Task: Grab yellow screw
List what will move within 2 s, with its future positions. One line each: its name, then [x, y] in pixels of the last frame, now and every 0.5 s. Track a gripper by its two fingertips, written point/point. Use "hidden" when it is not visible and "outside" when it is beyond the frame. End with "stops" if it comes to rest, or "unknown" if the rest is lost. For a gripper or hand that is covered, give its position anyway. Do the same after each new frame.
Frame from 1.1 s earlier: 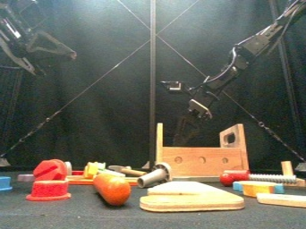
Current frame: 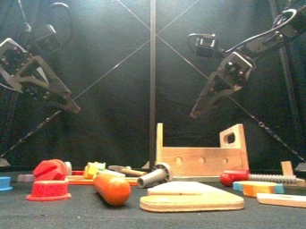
left gripper: [79, 110]/[76, 112] [85, 140]/[80, 140] [90, 164]/[85, 164] [93, 171]/[88, 168] [96, 175]/[91, 172]
right gripper: [192, 116]/[195, 117] [193, 119]/[196, 120] [194, 122]/[197, 123] [195, 123]/[198, 125] [196, 124]/[199, 126]

